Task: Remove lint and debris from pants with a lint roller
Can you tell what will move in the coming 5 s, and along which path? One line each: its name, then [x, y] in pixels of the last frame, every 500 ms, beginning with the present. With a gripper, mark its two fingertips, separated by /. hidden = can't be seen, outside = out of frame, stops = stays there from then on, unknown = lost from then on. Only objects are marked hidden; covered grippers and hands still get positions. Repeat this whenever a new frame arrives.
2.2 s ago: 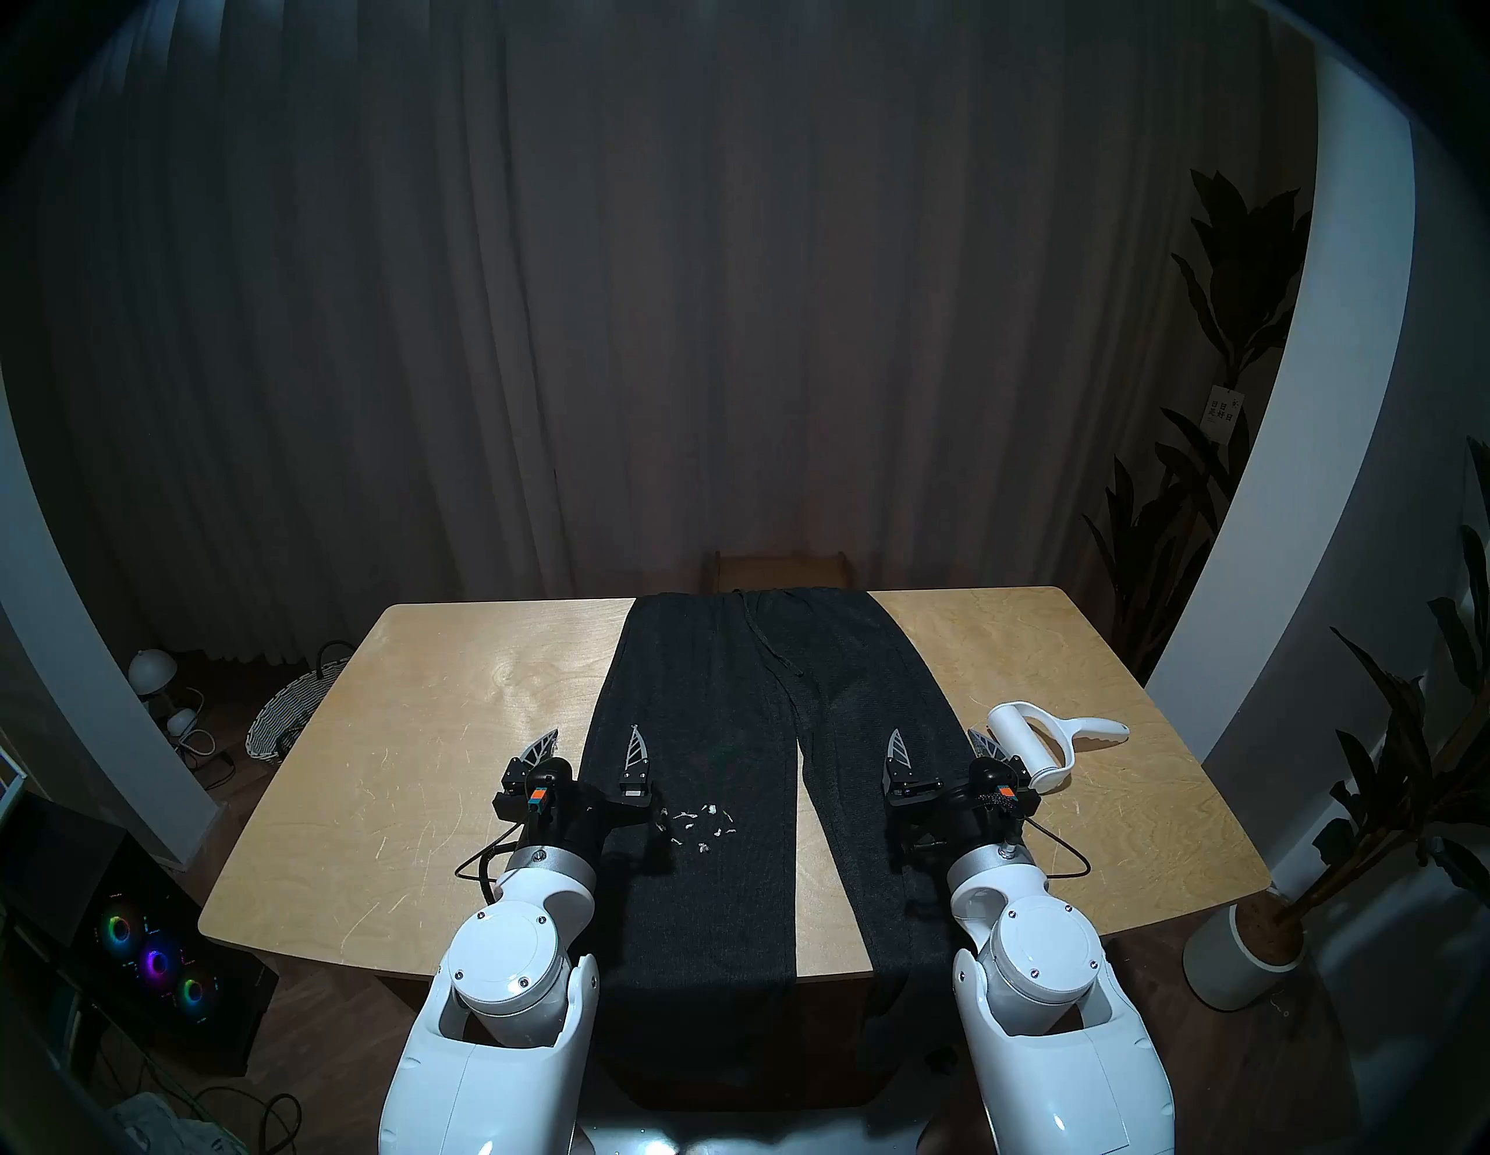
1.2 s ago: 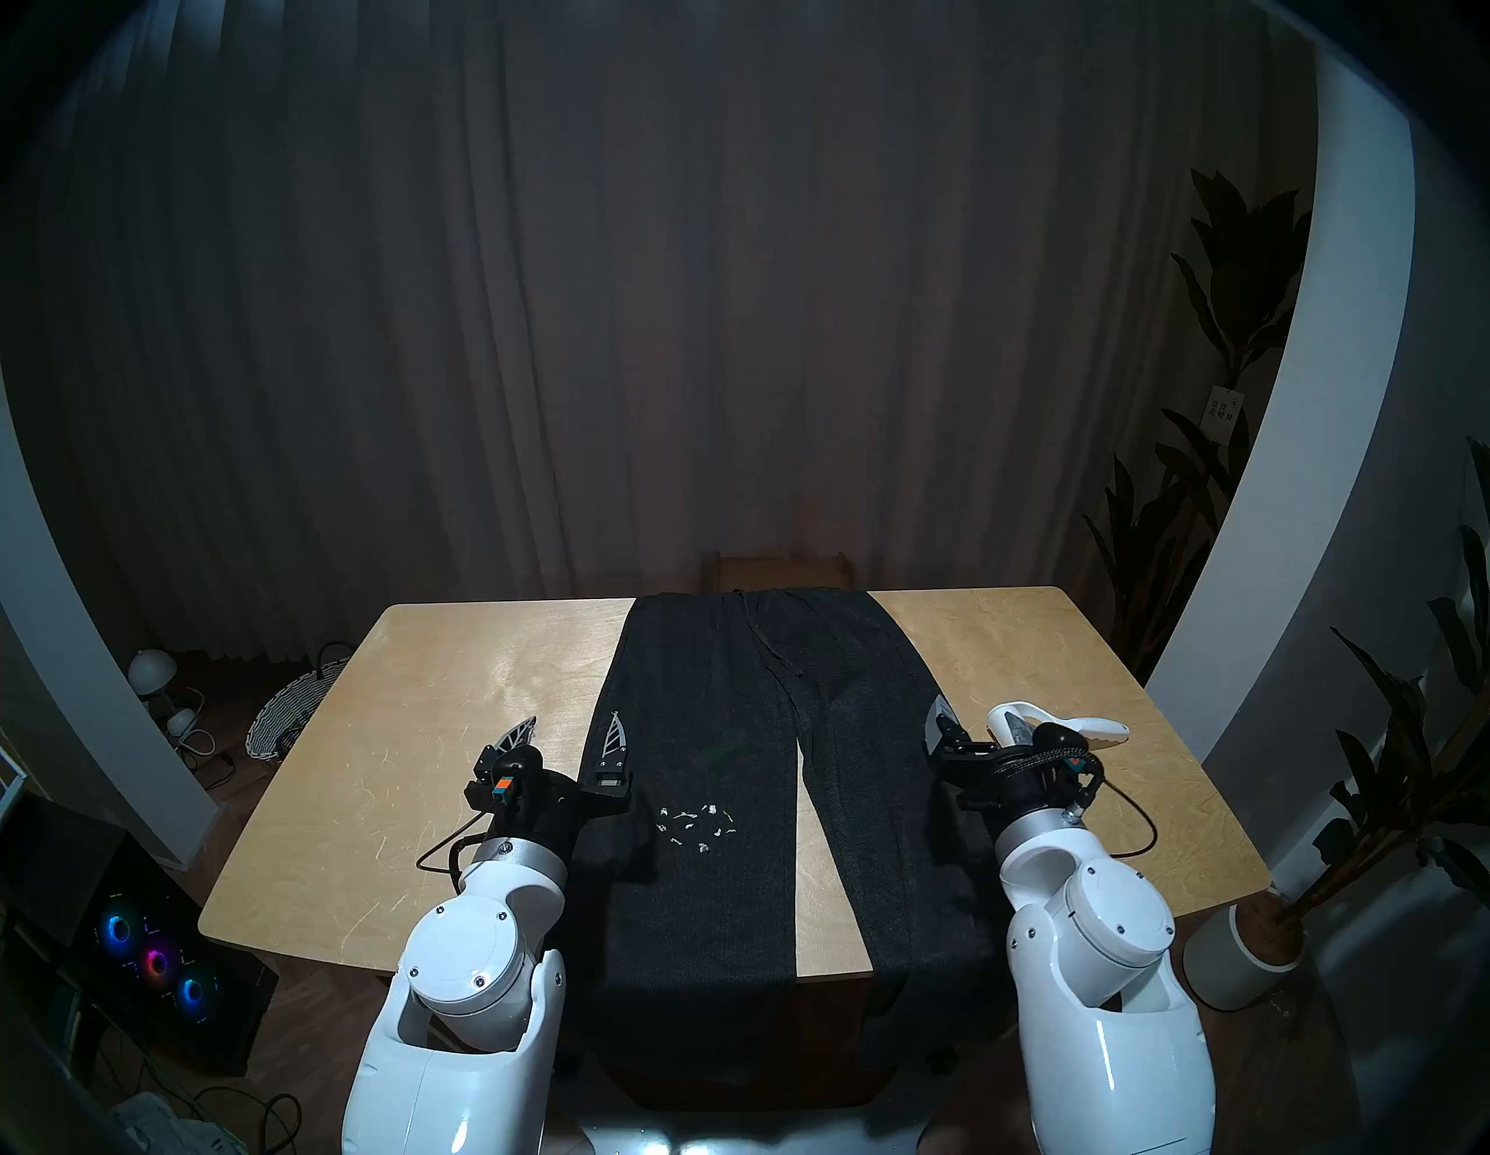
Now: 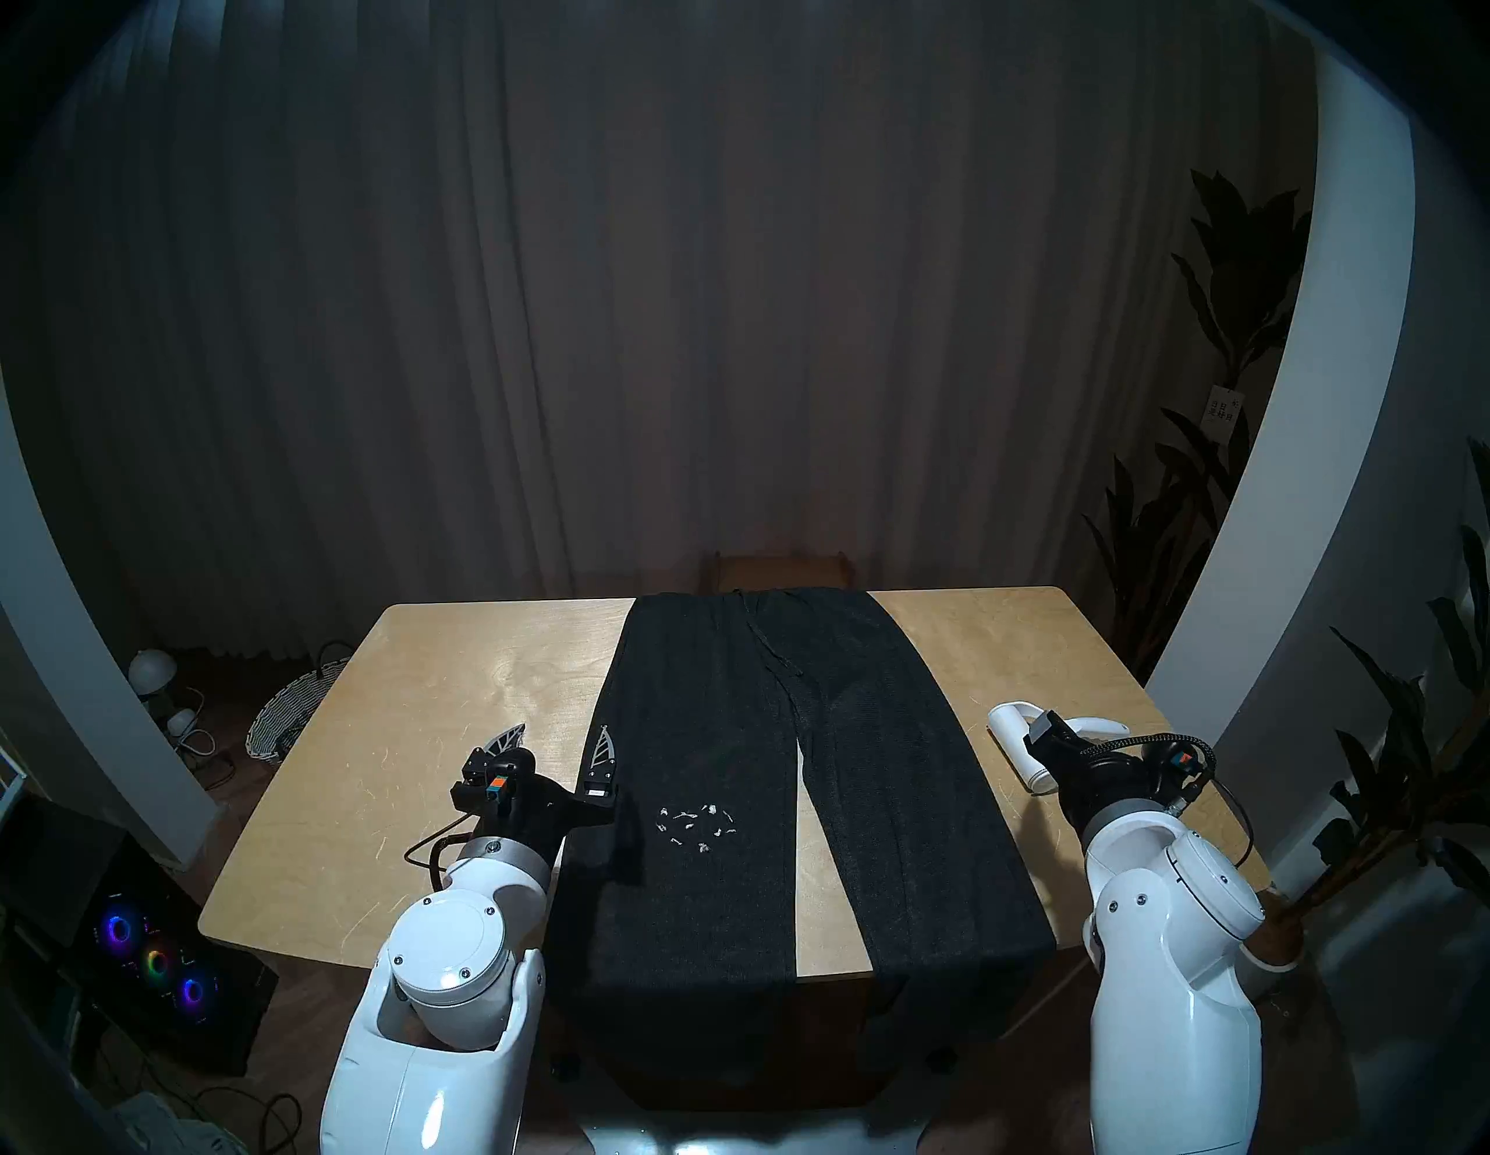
robot's left gripper: [528, 728]/[601, 735] [549, 729]/[620, 737] [554, 728]/[625, 733] [540, 732]/[611, 734] [549, 721]/[620, 719] [561, 706]/[631, 702] [541, 707]/[612, 695] [532, 720]/[603, 699] [503, 731]/[574, 706] [493, 726]/[564, 704] [507, 724]/[578, 706]
robot's right gripper: [1095, 765]/[1043, 719] [1053, 773]/[1020, 716] [1044, 775]/[1020, 710] [1063, 773]/[1066, 703] [1111, 796]/[1138, 731] [1119, 782]/[1155, 725] [1103, 782]/[1134, 728] [1097, 771]/[1114, 710] [1130, 752]/[1148, 687] [1133, 773]/[1159, 709] [1117, 787]/[1143, 728]

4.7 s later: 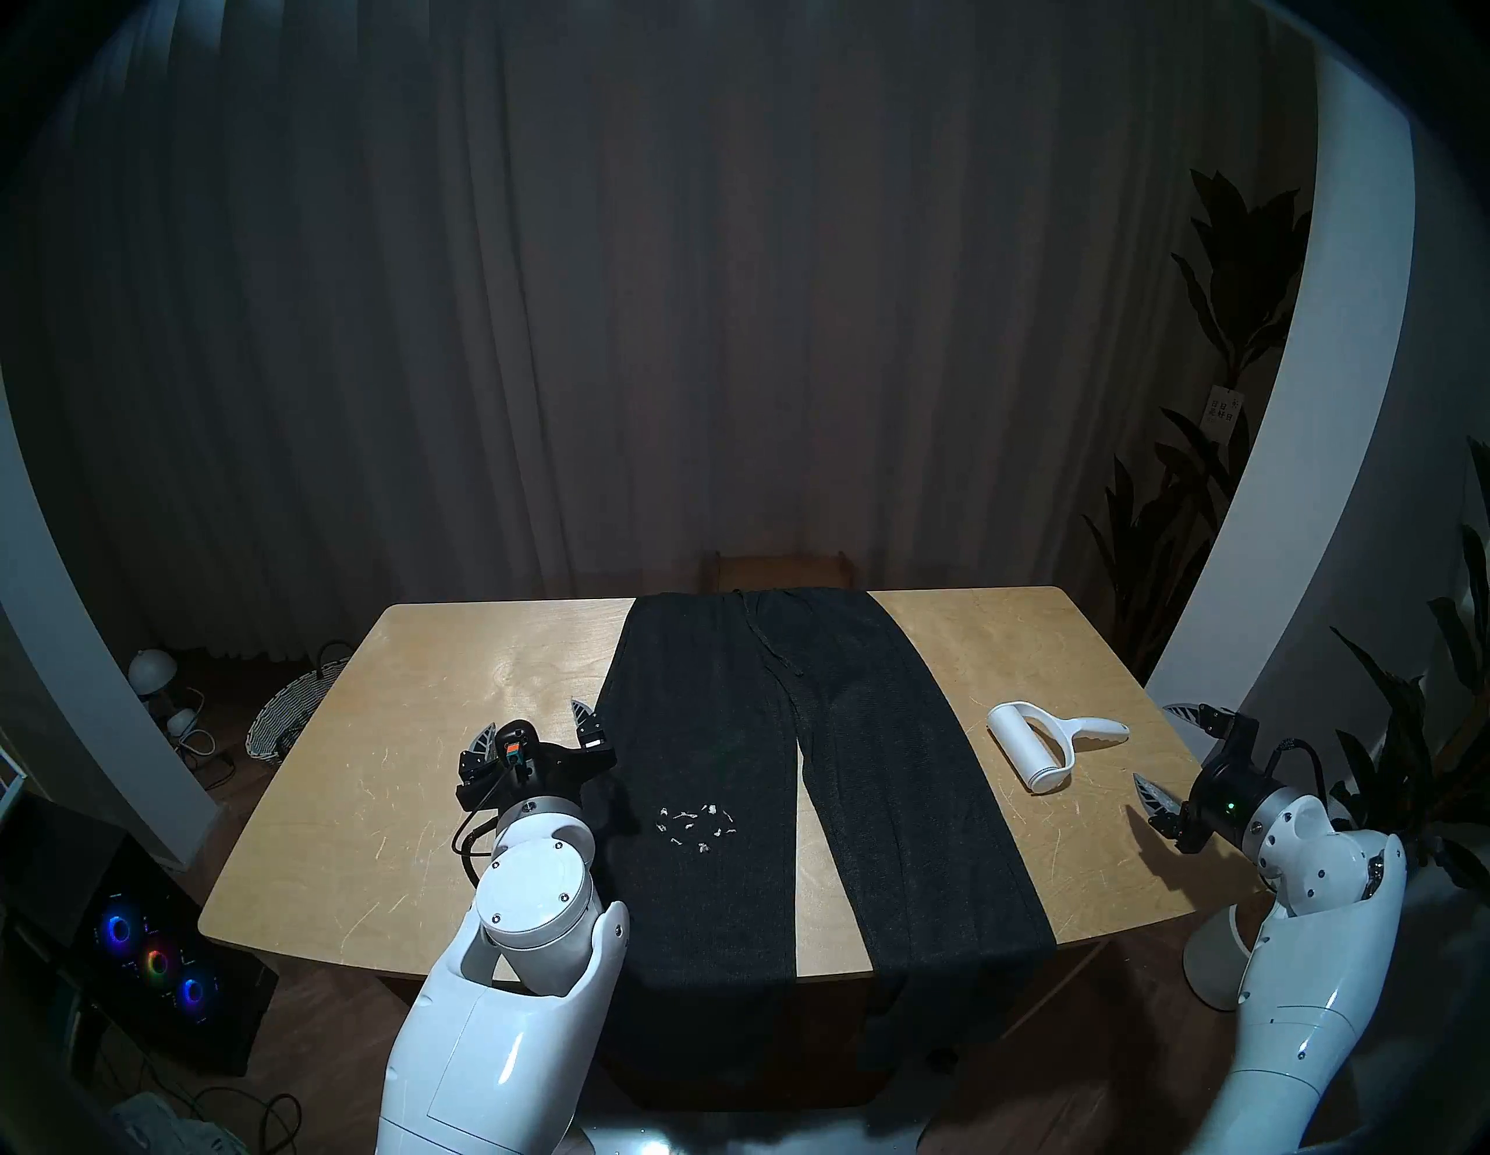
white lint roller: [1045, 743] [1045, 743] [1045, 743] [1045, 743] [1045, 741] [1044, 735] [1046, 734] [1043, 710] [929, 668] [818, 702] [757, 744]
robot's left gripper: [499, 725]/[571, 705] [510, 721]/[581, 704] [502, 722]/[574, 702] [488, 738]/[560, 715] [499, 738]/[569, 713] [518, 747]/[587, 723] [552, 749]/[619, 727] [549, 760]/[618, 744] [490, 773]/[561, 769] [453, 791]/[525, 801] [437, 792]/[508, 809]
robot's right gripper: [1135, 773]/[1163, 711] [1109, 783]/[1133, 725] [1092, 753]/[1108, 697] [1084, 740]/[1097, 685] [1076, 729]/[1089, 677] [1070, 725]/[1082, 677] [1073, 707]/[1075, 698] [1070, 678]/[1073, 671] [951, 611]/[954, 603] [829, 646]/[830, 638] [769, 684]/[770, 676]

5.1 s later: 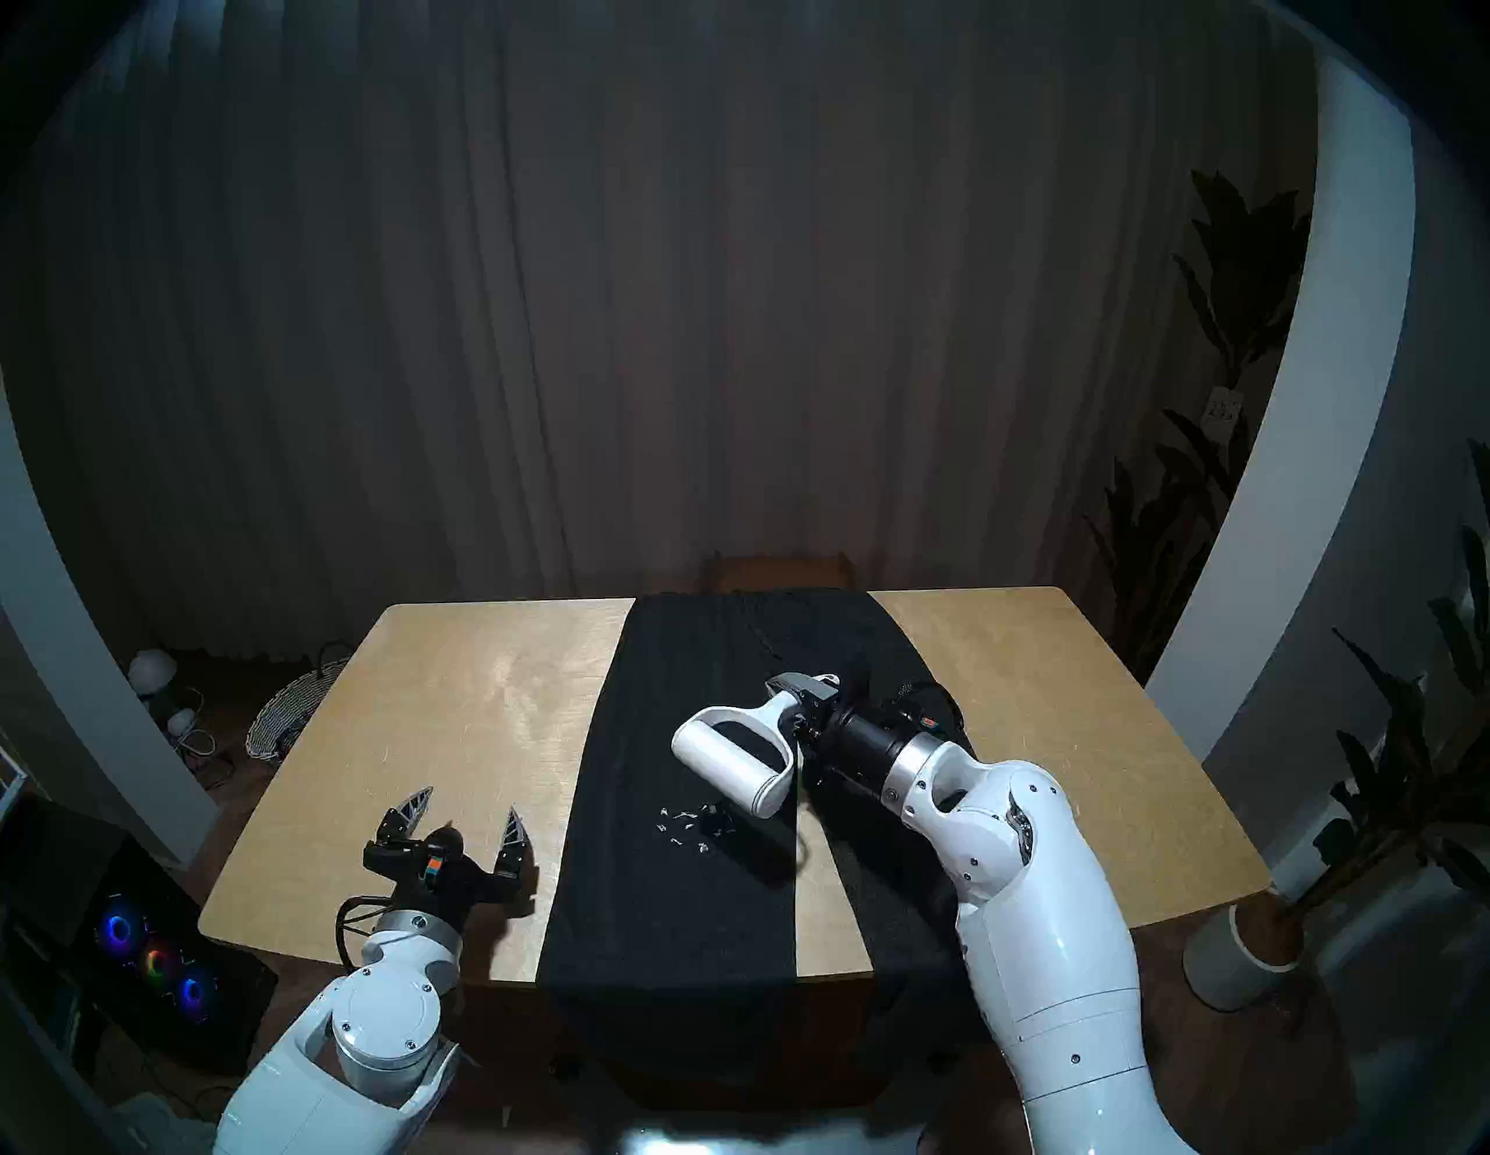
white lint roller: [747, 752] [751, 755] [754, 759] [755, 761] [747, 757] [730, 762] [721, 773] [707, 770] [692, 763] [680, 759] [679, 768]
robot's left gripper: [437, 791]/[508, 810] [435, 759]/[508, 782] [436, 735]/[509, 762] [452, 728]/[525, 760] [483, 721]/[554, 756] [484, 739]/[552, 772] [486, 742]/[553, 773] [496, 735]/[564, 765] [510, 738]/[574, 770] [523, 738]/[580, 773] [528, 740]/[580, 780]
robot's right gripper: [765, 686]/[766, 678] [767, 696]/[768, 688] [792, 698]/[795, 690] [805, 713]/[808, 706] [804, 713]/[807, 705] [779, 716]/[781, 708] [767, 729]/[768, 722] [755, 719]/[755, 712] [729, 731]/[729, 723] [736, 711]/[736, 704] [742, 704]/[742, 697]

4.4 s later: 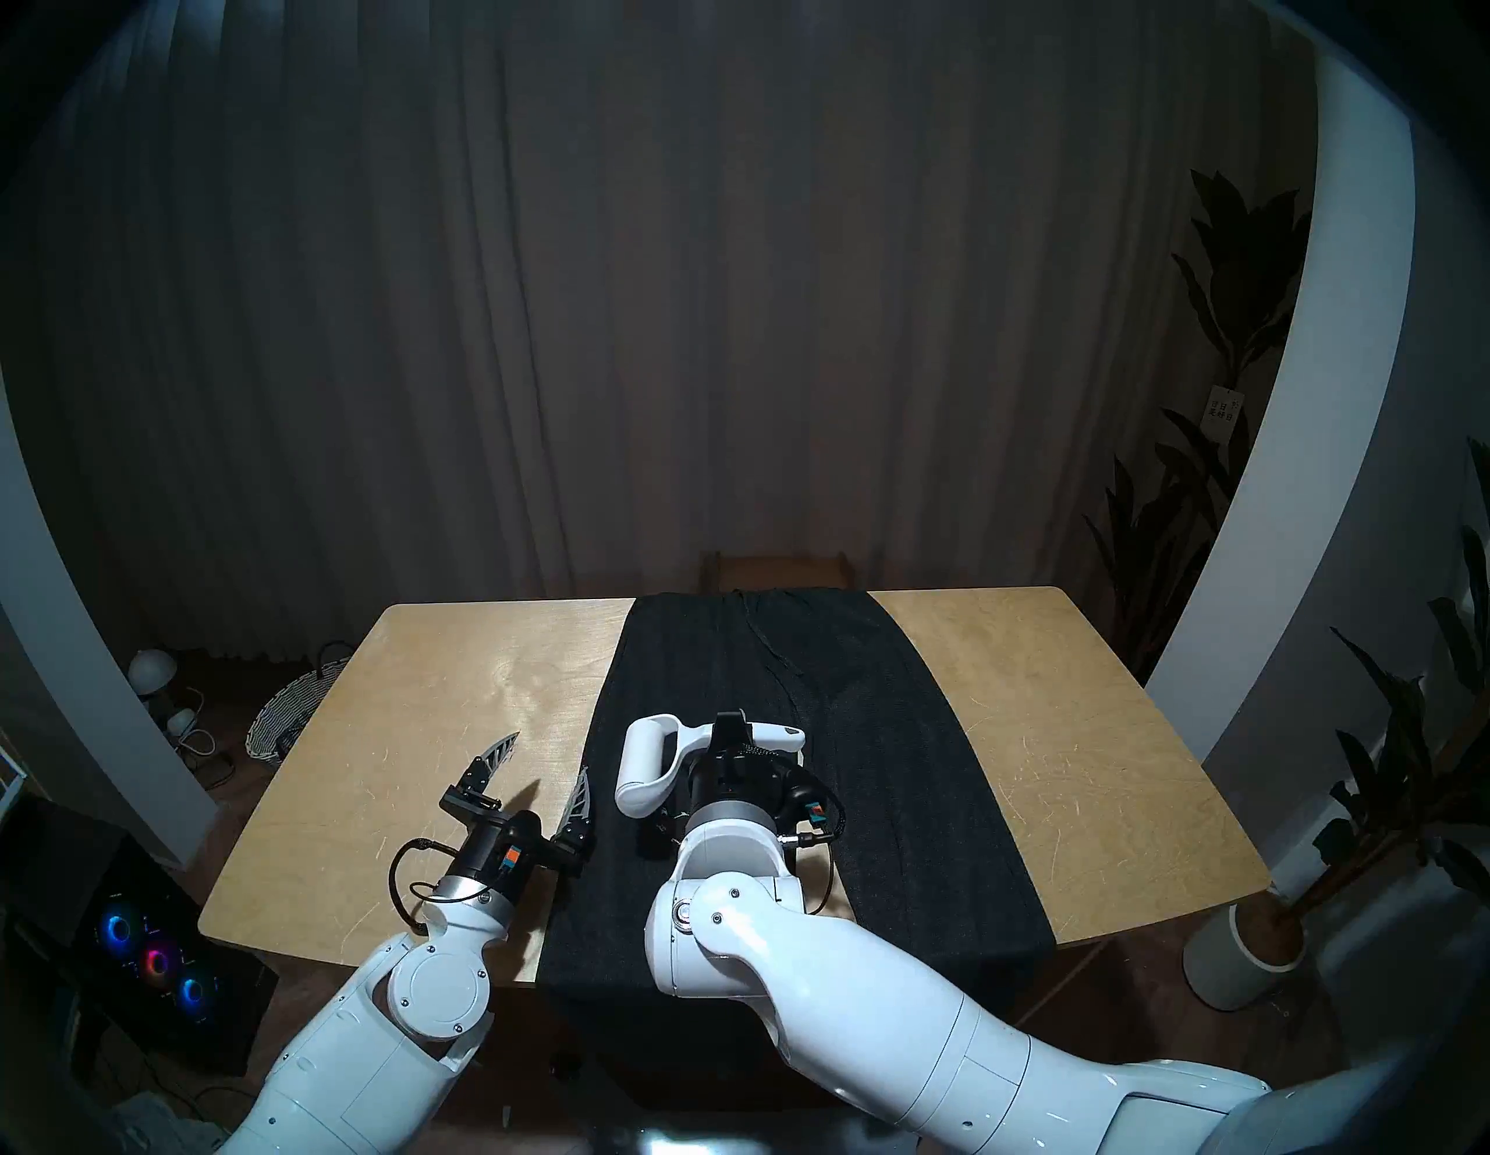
white lint roller: [680, 757] [679, 766] [678, 776] [670, 787] [666, 789] [675, 801] [652, 801] [649, 801] [668, 808] [673, 822] [701, 818]
robot's left gripper: [521, 738]/[581, 773] [528, 737]/[580, 776] [524, 749]/[578, 793] [533, 753]/[590, 797] [546, 776]/[600, 822] [527, 757]/[585, 797] [535, 767]/[592, 805] [533, 761]/[589, 797] [538, 762]/[593, 799] stops
robot's right gripper: [732, 715]/[732, 708] [743, 705]/[743, 698] [732, 720]/[732, 713] [718, 743]/[717, 735] [706, 740]/[705, 733] [724, 749]/[722, 741] [695, 750]/[693, 742] [694, 754]/[693, 747] [713, 765]/[711, 758] [716, 778]/[713, 771] [740, 769]/[736, 763]

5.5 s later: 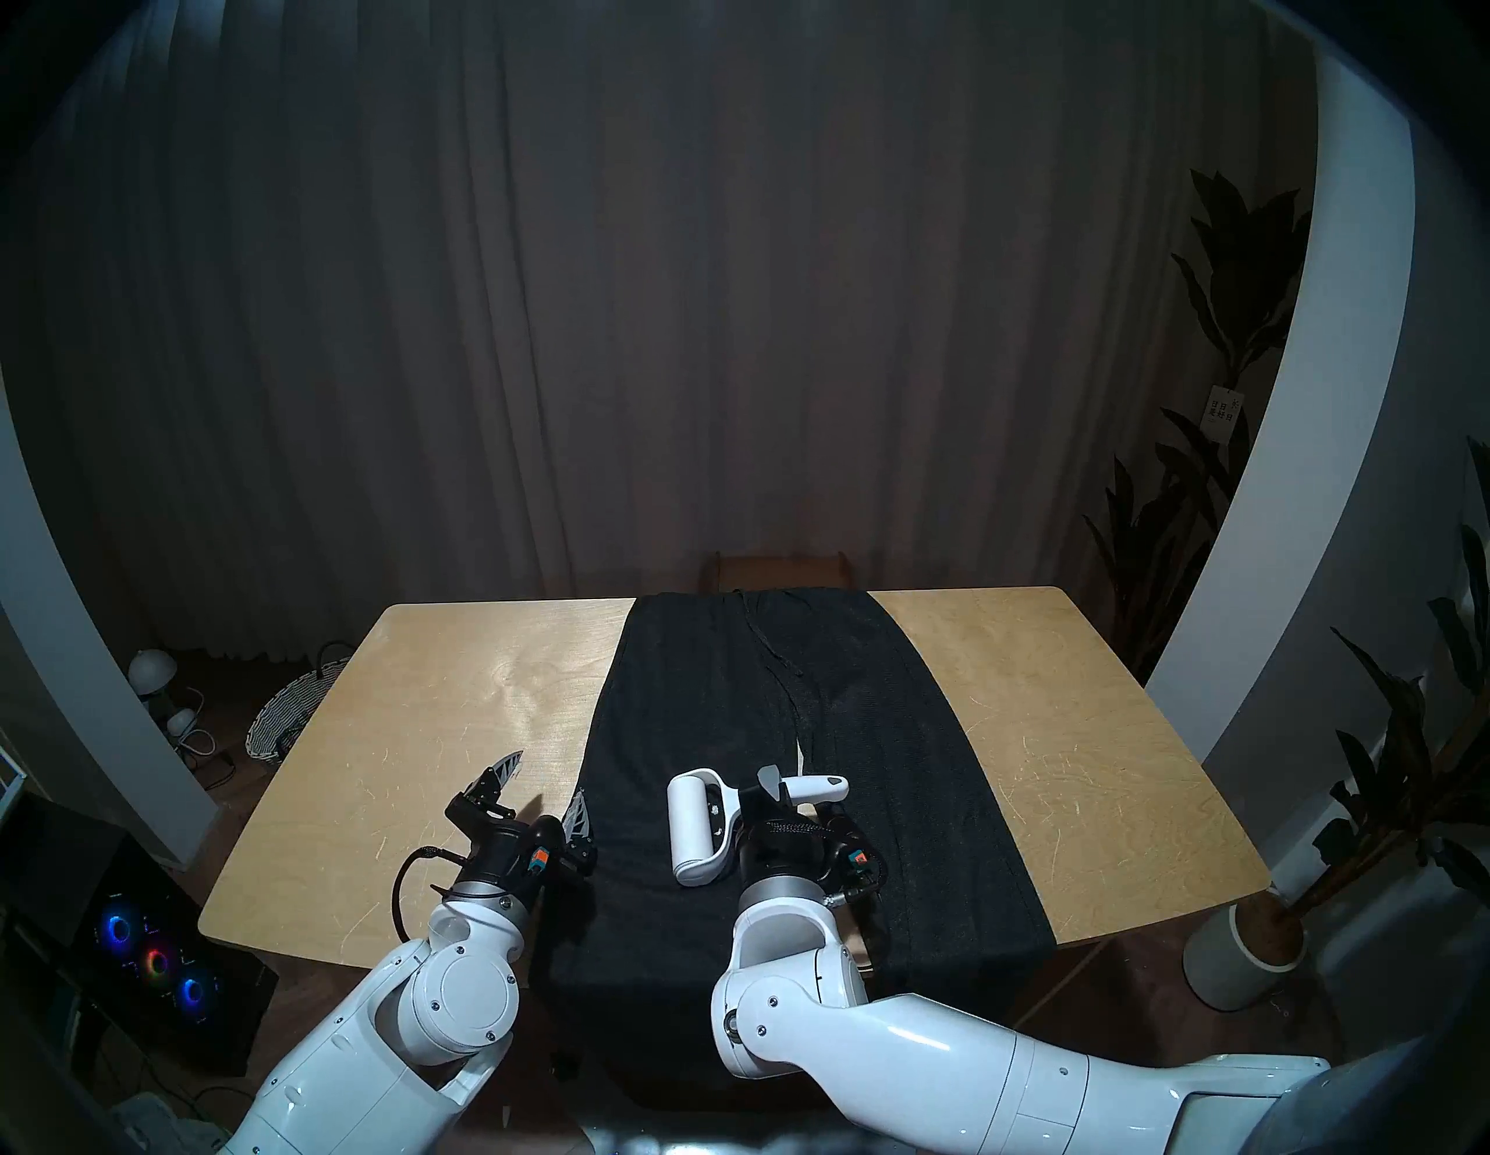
white lint roller: [729, 815] [776, 802] [798, 758] [813, 707] [865, 678] [976, 693] [1027, 694] [1032, 681] [1017, 626] [1026, 609] [1040, 619]
robot's left gripper: [523, 757]/[575, 795] [509, 757]/[562, 794] [511, 758]/[563, 794] [516, 754]/[568, 790] [523, 751]/[573, 787] [501, 697]/[569, 727] [440, 602]/[526, 605] [468, 607]/[542, 590] [565, 632]/[631, 615] [613, 644]/[674, 627] [596, 618]/[654, 598]
robot's right gripper: [773, 770]/[770, 764] [821, 761]/[819, 755] [846, 694]/[844, 687] [844, 664]/[843, 656] [933, 638]/[934, 631] [1050, 667]/[1053, 659] [1095, 690]/[1098, 682] [1089, 688]/[1093, 681] [1065, 636]/[1069, 629] [1066, 595]/[1069, 586] [1067, 622]/[1069, 613]

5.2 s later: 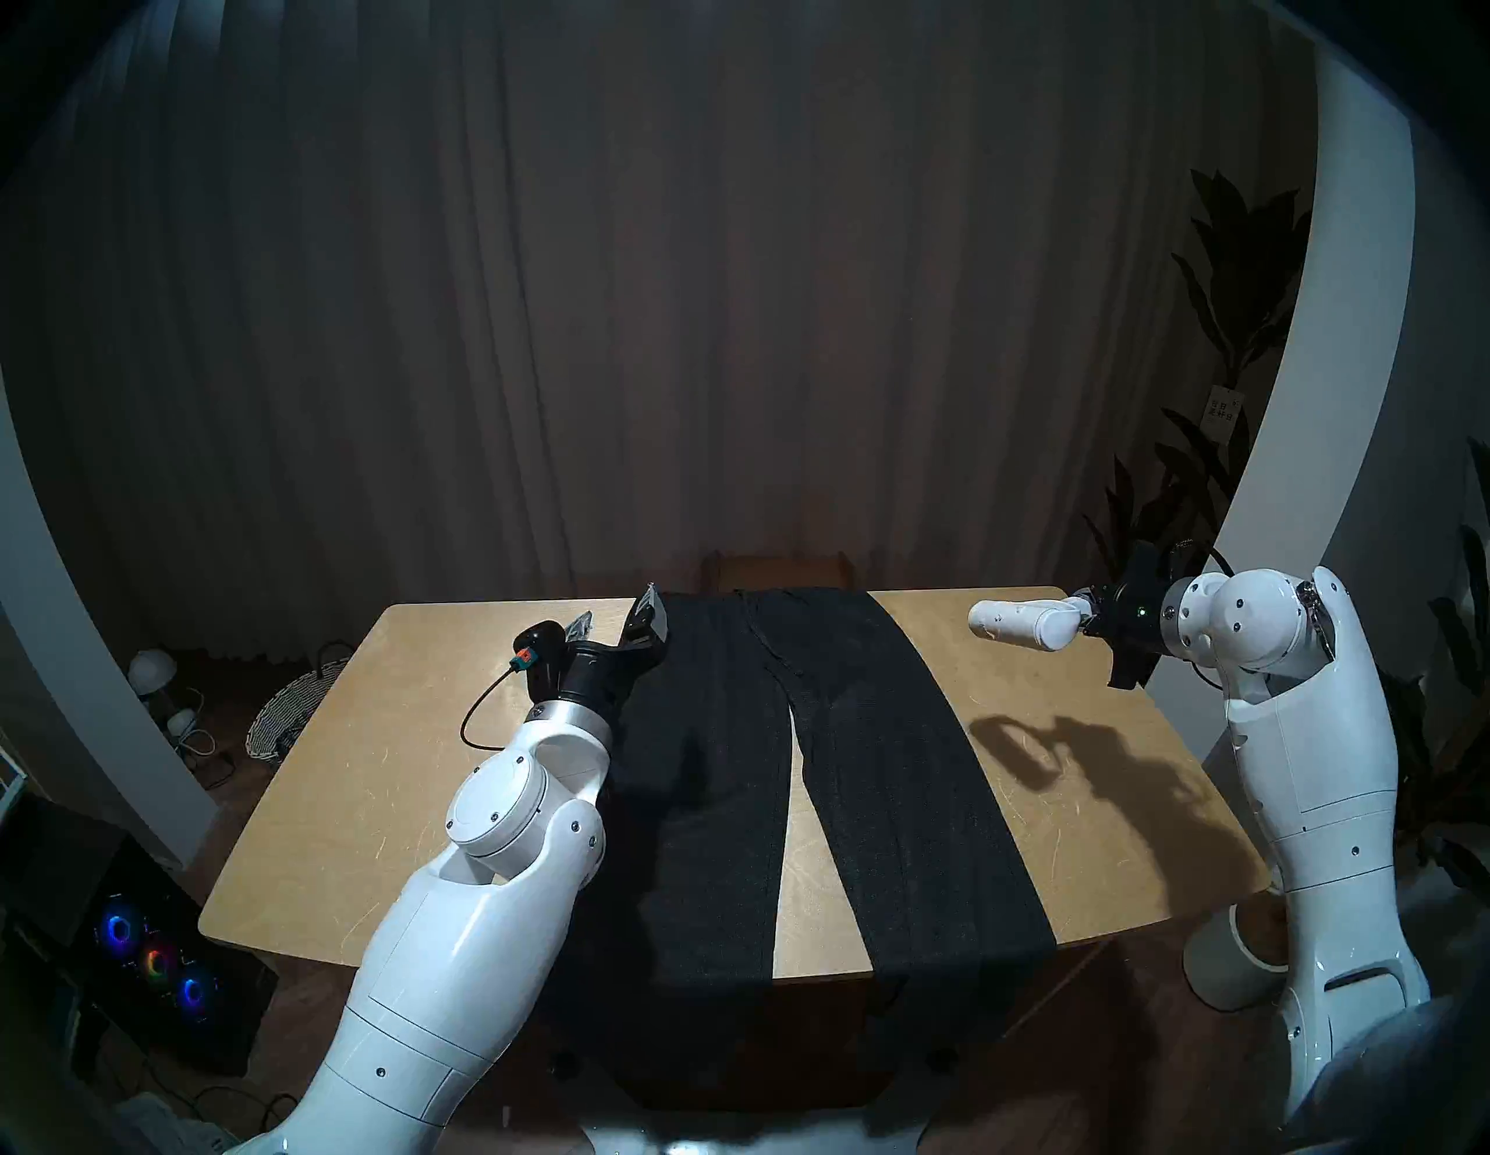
white lint roller: [1043, 622] [1066, 652] [1064, 681] [1055, 696] [1048, 703] [1038, 714] [1037, 719] [1038, 727] stops
robot's left gripper: [594, 613]/[651, 592] [581, 612]/[638, 591] [591, 614]/[647, 594] [598, 615]/[656, 596] [606, 620]/[663, 598] [584, 629]/[640, 604] [567, 628]/[625, 602] [539, 637]/[593, 607] [518, 645]/[571, 615] [455, 640]/[509, 612] [431, 634]/[495, 625]
robot's right gripper: [1064, 612]/[1065, 603] [1086, 624]/[1087, 615] [1091, 653]/[1092, 646] [1079, 671]/[1081, 664] [1073, 663]/[1075, 657] [1063, 681]/[1064, 675] [1067, 693]/[1068, 686] [1072, 723]/[1072, 692] [1095, 771]/[1096, 711] [1131, 712]/[1123, 649] [1077, 631]/[1044, 580]

